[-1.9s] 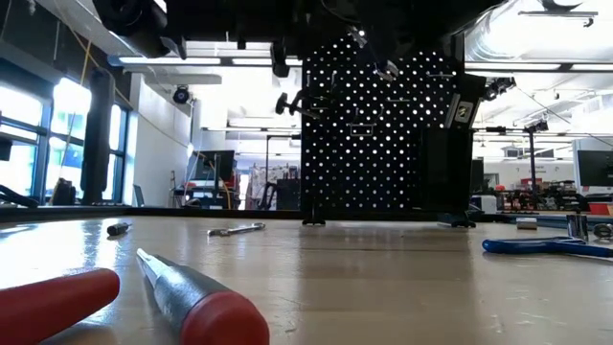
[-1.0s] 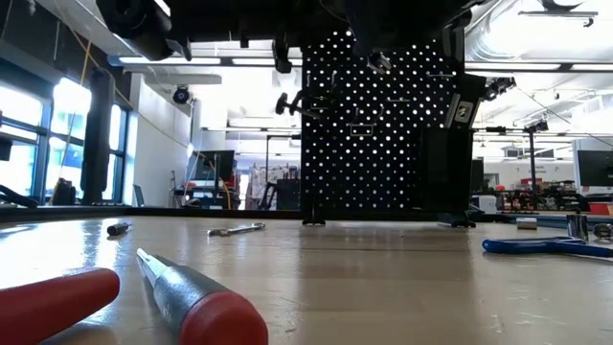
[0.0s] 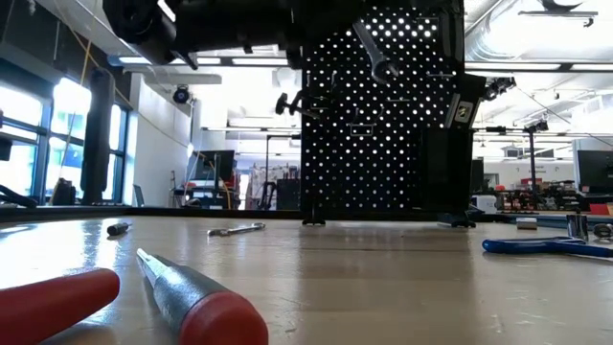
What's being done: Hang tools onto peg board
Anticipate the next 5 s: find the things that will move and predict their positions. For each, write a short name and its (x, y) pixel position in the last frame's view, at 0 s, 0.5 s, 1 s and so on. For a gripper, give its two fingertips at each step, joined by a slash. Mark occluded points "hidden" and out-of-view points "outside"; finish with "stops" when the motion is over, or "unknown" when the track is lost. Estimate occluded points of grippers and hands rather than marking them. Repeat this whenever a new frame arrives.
large silver combination wrench: (364, 36) (345, 104) (325, 121) (317, 128) (306, 129) (296, 130) (299, 119) (302, 111) (303, 110) (302, 113) (310, 113)
robot's left gripper: (364, 13)/(364, 12) (353, 91)/(353, 91) (330, 112)/(330, 111) (324, 109)/(324, 109) (315, 116)/(315, 116) (303, 118)/(303, 118) (308, 101)/(308, 101) (309, 103)/(309, 103) (311, 101)/(311, 101) (311, 101)/(311, 101) (320, 106)/(320, 106)
robot's right gripper: (388, 11)/(398, 9) outside outside outside outside outside outside outside outside outside outside

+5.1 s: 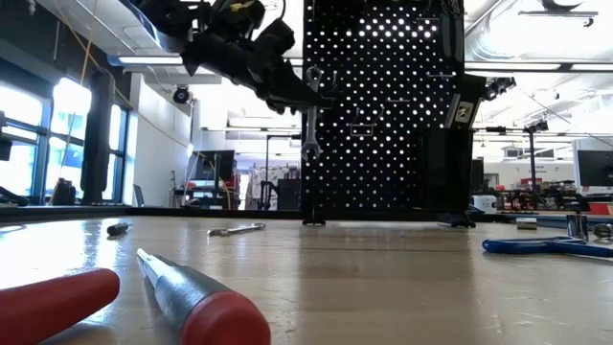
large silver combination wrench: (312, 113) (310, 119) (307, 124) stops
small silver combination wrench: (237, 229) (237, 229) (237, 229) (237, 229) (237, 229) (237, 229) (256, 232) (289, 236) (322, 240) (329, 241) (329, 241)
robot's left gripper: (321, 103)/(321, 103) (315, 112)/(315, 112) (313, 115)/(314, 114) (305, 116)/(307, 111) (264, 89)/(262, 82) (212, 129)/(205, 119) (222, 206)/(220, 201) (273, 255)/(273, 258) (279, 271)/(277, 272) stops
robot's right gripper: outside outside outside outside outside (423, 108)/(427, 110) (391, 165)/(398, 163) (382, 165)/(389, 163) (393, 206)/(398, 203) (386, 227)/(387, 226) (373, 241)/(374, 241)

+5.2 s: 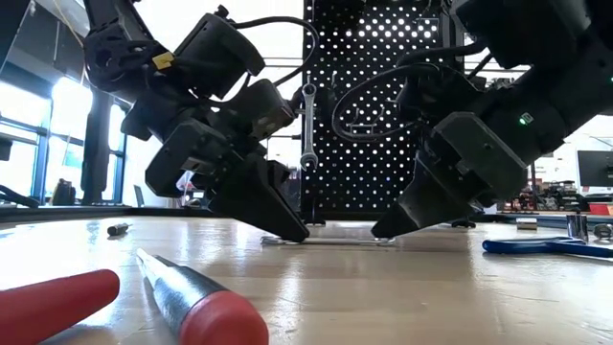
small silver combination wrench: (329, 241) (323, 236) (320, 234) (320, 234) (321, 221) (328, 157) (319, 100) (307, 76) (306, 74) (306, 70) (304, 78)
robot's left gripper: (281, 270)/(278, 271) (297, 203)/(288, 203) (286, 238)/(268, 243) (286, 246)/(278, 249) (287, 240)/(279, 243) (302, 172)/(296, 174) (305, 98)/(307, 101) (294, 79)/(298, 82) (293, 81)/(296, 87) (294, 75)/(297, 81) (292, 82)/(295, 88)
robot's right gripper: (376, 264)/(377, 262) (380, 281)/(381, 279) (379, 279)/(380, 277) (378, 277)/(379, 275) (379, 253)/(380, 250) (402, 121)/(406, 125) (425, 55)/(427, 63) (430, 54)/(432, 62) (429, 54)/(432, 63) (424, 65)/(427, 75) (424, 67)/(428, 76)

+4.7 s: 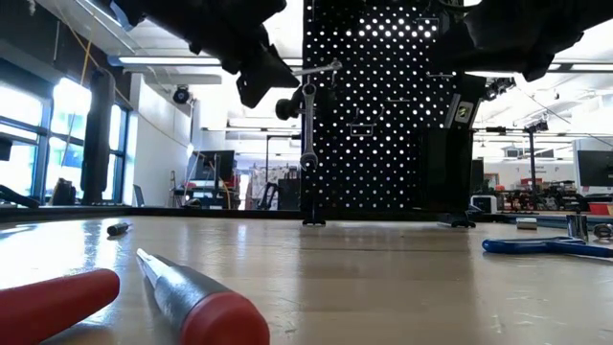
small silver combination wrench: (306, 71) (303, 80) (302, 86) (306, 93) (307, 98) (317, 106) (331, 113) (323, 112) (326, 112) (335, 114) (343, 113)
blue T-handle hex key: (578, 249) (578, 249) (578, 249) (578, 249) (578, 249) (578, 249) (578, 249) (578, 249) (570, 250) (556, 251) (532, 251)
robot's left gripper: (294, 76)/(297, 83) (292, 83)/(294, 89) (292, 89)/(295, 95) (296, 105)/(299, 112) (292, 105)/(297, 116) (286, 119)/(291, 134) (276, 141)/(281, 156) (279, 161)/(279, 174) (281, 149)/(278, 159) (287, 145)/(283, 152) (275, 161)/(270, 159)
robot's right gripper: (424, 66)/(428, 75) (424, 67)/(428, 76) (424, 67)/(428, 76) (425, 68)/(428, 77) (425, 70)/(428, 79) (425, 69)/(428, 78) (427, 72)/(430, 82) (547, 193)/(535, 196) (553, 283)/(543, 273) (504, 284)/(500, 279) (462, 251)/(462, 251)

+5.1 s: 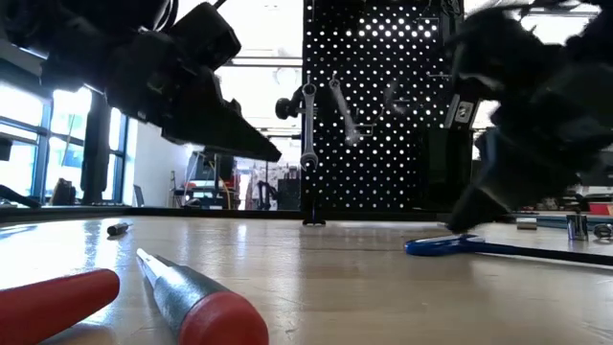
small silver combination wrench: (345, 112) (348, 111) (332, 114) (337, 114) (324, 112) (333, 114) (329, 114) (324, 112) hidden hidden hidden
blue T-handle hex key: (527, 251) (527, 251) (526, 251) (525, 252) (504, 253) (487, 236) (476, 219) (474, 247) stops
robot's left gripper: (279, 156)/(272, 152) (298, 182)/(291, 174) (320, 227)/(314, 224) (348, 201)/(345, 198) (349, 201)/(347, 198) (350, 200)/(347, 195) (354, 189)/(343, 182) (394, 170)/(391, 175) (435, 224)/(437, 242) (436, 234)/(432, 250) (428, 246)/(408, 259)
robot's right gripper: (446, 238)/(446, 238) (447, 229)/(446, 228) (545, 256)/(534, 256) (610, 298)/(597, 292) (567, 308)/(566, 306) (516, 238)/(516, 238) (483, 201)/(483, 201) (484, 209)/(484, 209) (520, 226)/(519, 222) (523, 295)/(524, 283) (521, 290)/(521, 289)

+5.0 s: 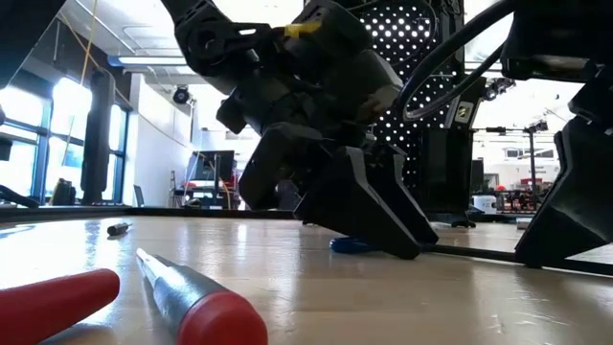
blue T-handle hex key: (473, 252) (468, 252) (463, 251) (460, 251) (456, 251) (448, 250) (442, 247) (435, 244) (421, 228) (405, 219) (406, 196)
robot's left gripper: (428, 246)/(408, 259) (441, 225)/(428, 236) (432, 247)/(417, 257) (425, 253)/(408, 264) (412, 259)/(393, 266) (404, 264)/(392, 268) (407, 264)/(407, 264) (408, 247)/(408, 247) (401, 217)/(401, 217) (383, 213)/(383, 213) (398, 177)/(398, 177)
robot's right gripper: (521, 290)/(521, 289) (481, 249)/(481, 249) (472, 230)/(472, 230) (478, 277)/(487, 267) (477, 290)/(477, 289) (451, 250)/(451, 250) (440, 183)/(440, 183) (560, 174)/(560, 173) (611, 174)/(610, 169) (486, 215)/(493, 204) (451, 217)/(461, 207)

